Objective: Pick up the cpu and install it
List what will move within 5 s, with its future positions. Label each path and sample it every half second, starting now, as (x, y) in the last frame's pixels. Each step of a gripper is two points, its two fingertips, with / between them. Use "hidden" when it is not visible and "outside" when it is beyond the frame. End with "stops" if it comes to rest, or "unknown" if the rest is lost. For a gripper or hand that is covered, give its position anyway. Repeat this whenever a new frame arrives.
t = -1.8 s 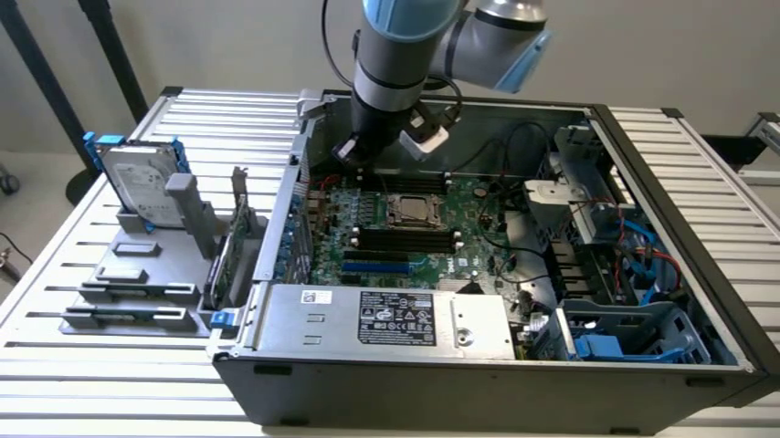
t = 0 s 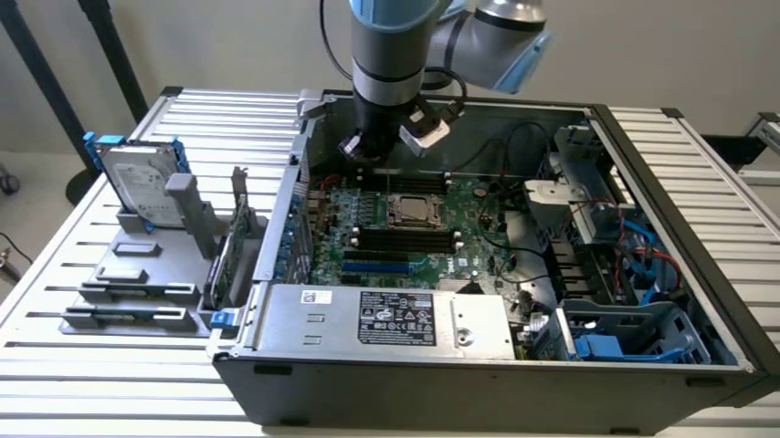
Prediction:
thin metal CPU socket lever: (389, 179) (396, 180) (403, 181) (403, 181) (403, 181) (403, 181) (403, 181) (403, 181) (406, 183) stops
gripper: (380, 161)/(380, 161) (384, 164)/(384, 164) (387, 166)/(388, 166) (390, 170)/(390, 169) (390, 174)/(391, 174) (391, 176)/(391, 176) (392, 176)/(392, 176) (395, 180)/(395, 180) (395, 184)/(395, 184) stops

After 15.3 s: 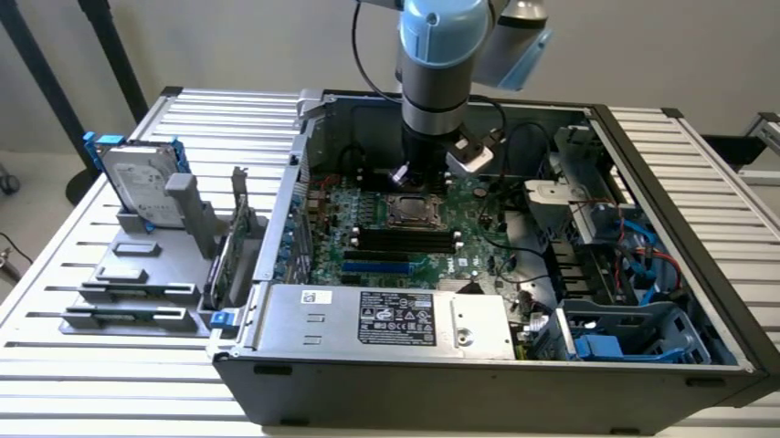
gripper: (424, 191)/(424, 191) (423, 190)/(423, 190) (420, 192)/(420, 191) (416, 194)/(417, 194) (413, 197)/(413, 196) (410, 197)/(411, 197) (406, 198)/(406, 197) (400, 199)/(400, 199) stops

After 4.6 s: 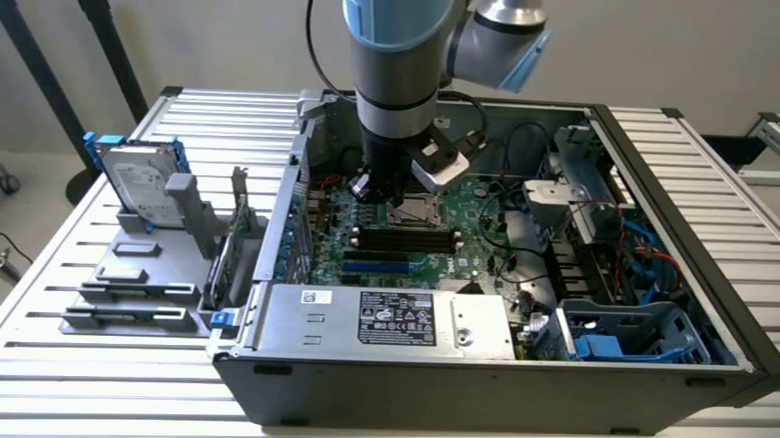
gripper: (395, 202)/(396, 202) (395, 204)/(395, 204) (394, 208)/(394, 207) (392, 209)/(393, 209) (389, 210)/(389, 210) (387, 213)/(388, 212) stops

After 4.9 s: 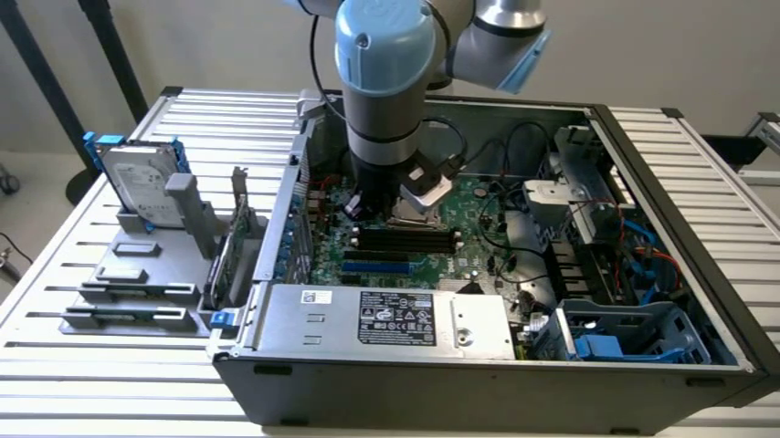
gripper: (384, 216)/(384, 216) (384, 217)/(384, 217) (383, 219)/(384, 219) (383, 220)/(383, 220) (383, 221)/(383, 221) (383, 222)/(383, 222) (383, 223)/(383, 222) (382, 223)/(383, 222) (383, 216)/(383, 215) (383, 205)/(383, 204) (382, 199)/(382, 198)

